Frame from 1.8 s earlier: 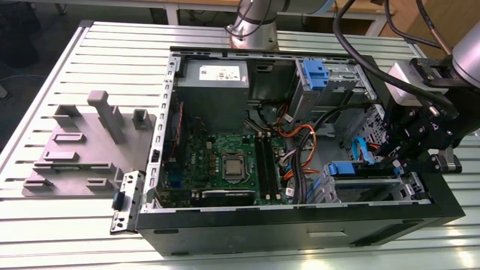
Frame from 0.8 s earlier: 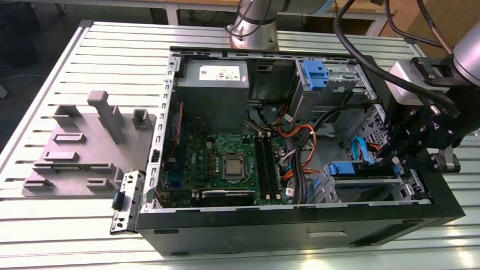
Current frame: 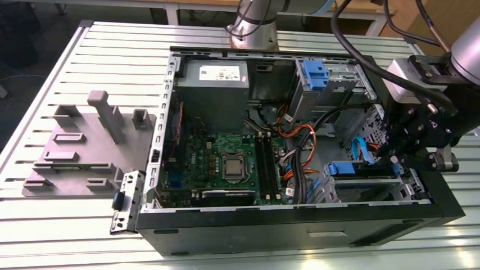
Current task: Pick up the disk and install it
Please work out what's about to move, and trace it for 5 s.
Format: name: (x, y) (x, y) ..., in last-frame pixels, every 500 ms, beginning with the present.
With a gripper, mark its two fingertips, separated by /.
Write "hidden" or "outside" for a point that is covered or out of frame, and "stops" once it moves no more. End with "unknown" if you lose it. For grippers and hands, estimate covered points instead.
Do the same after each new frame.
gripper: (389, 154)/(393, 162) (386, 155)/(390, 162) (385, 155)/(388, 162) (385, 155)/(388, 162) (387, 152)/(390, 160) (387, 152)/(390, 159) (386, 149)/(389, 156) (389, 148)/(393, 155) (393, 147)/(396, 154) (395, 147)/(398, 154) (397, 148)/(401, 155)

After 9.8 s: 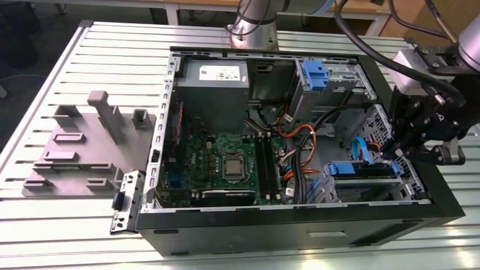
gripper: (395, 150)/(396, 154) (393, 152)/(394, 155) (393, 154)/(395, 157) (394, 157)/(396, 160) stops

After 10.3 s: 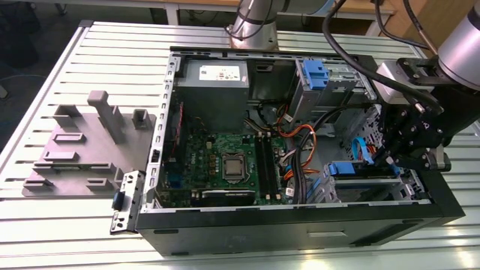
gripper: (387, 159)/(389, 162) (387, 159)/(389, 162) (386, 157)/(390, 164) (387, 154)/(391, 162) (387, 152)/(391, 159) (386, 152)/(390, 159) (386, 153)/(390, 160) (387, 152)/(391, 159) (391, 147)/(395, 154) (394, 143)/(398, 151) (395, 144)/(399, 152)

